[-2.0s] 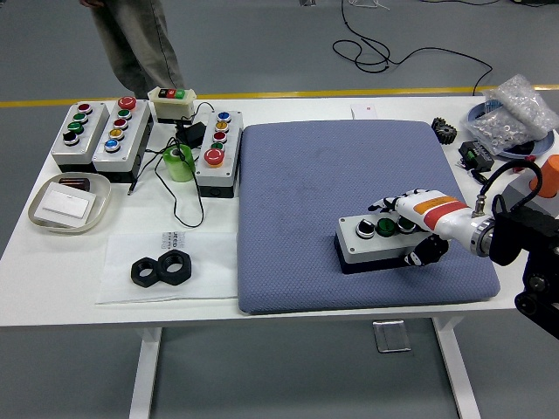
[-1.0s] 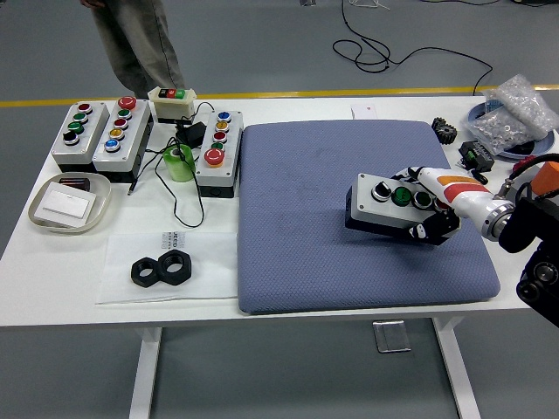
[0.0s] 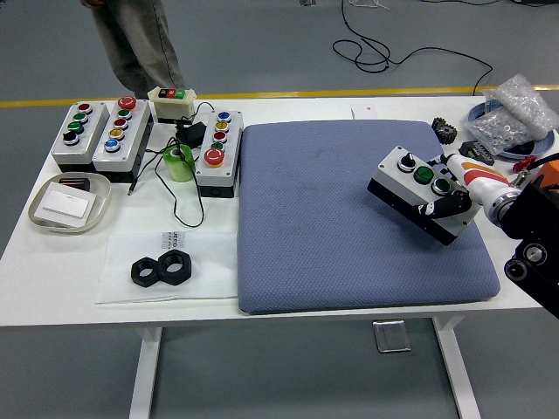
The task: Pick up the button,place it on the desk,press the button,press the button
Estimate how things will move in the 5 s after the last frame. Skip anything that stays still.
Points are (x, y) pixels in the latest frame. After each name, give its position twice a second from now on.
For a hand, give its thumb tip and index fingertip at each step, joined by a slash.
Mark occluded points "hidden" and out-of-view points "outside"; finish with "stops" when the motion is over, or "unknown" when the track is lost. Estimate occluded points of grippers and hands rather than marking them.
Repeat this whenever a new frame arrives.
gray four-button control box: (423, 194) (427, 197) (427, 209) (425, 208) (425, 207) (428, 202) (416, 195) (389, 203) (376, 226) (373, 237) (376, 243)
white five-fingered robot hand: (414, 209)/(428, 162) (417, 209)/(432, 166) (415, 219)/(430, 177) (411, 217)/(426, 175) (411, 215)/(427, 172) (415, 211)/(430, 170) (408, 209)/(414, 162) (389, 223)/(375, 170) (377, 246)/(356, 194) (374, 256)/(352, 207) (378, 260)/(355, 213)

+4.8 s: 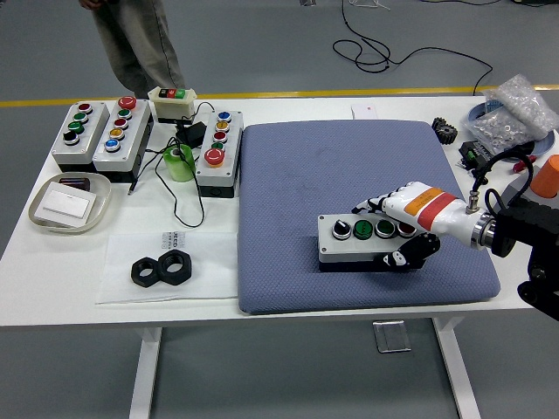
white five-fingered robot hand: (376, 259)/(353, 211) (381, 262)/(359, 215) (385, 261)/(358, 205) (386, 249)/(359, 185) (398, 217)/(385, 153) (413, 213)/(407, 172) (419, 233)/(413, 209) (418, 244)/(410, 223) (415, 249)/(408, 228) (413, 254)/(408, 230) (412, 256)/(407, 232)

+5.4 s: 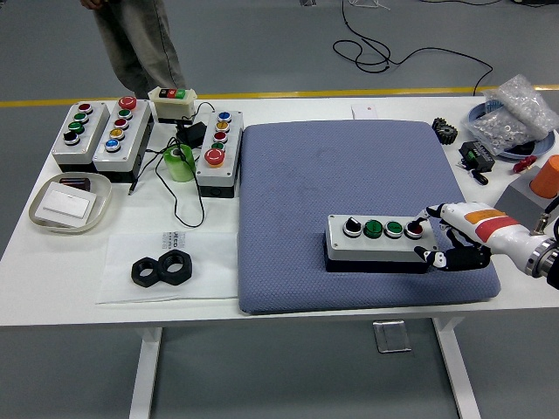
white five-fingered robot hand: (415, 249)/(411, 226) (415, 240)/(411, 223) (416, 245)/(411, 226) (412, 252)/(408, 230) (406, 242)/(402, 219) (395, 245)/(390, 224) (389, 244)/(384, 224) (392, 245)/(387, 225) (394, 249)/(390, 227) (395, 243)/(391, 223) (400, 226)/(400, 177)

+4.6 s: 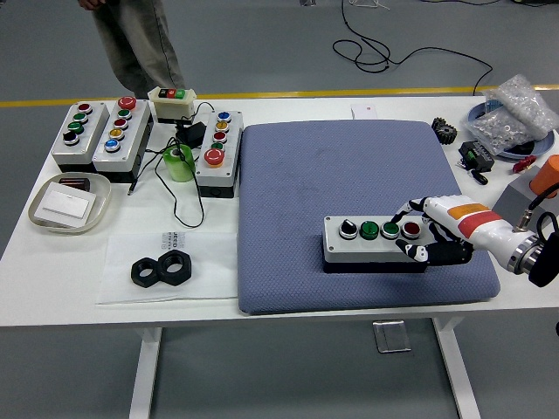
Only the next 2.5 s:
white five-fingered robot hand: (396, 242)/(391, 222) (401, 222)/(402, 166) (406, 223)/(403, 149) (405, 238)/(402, 159) (392, 257)/(382, 184) (379, 261)/(368, 203)

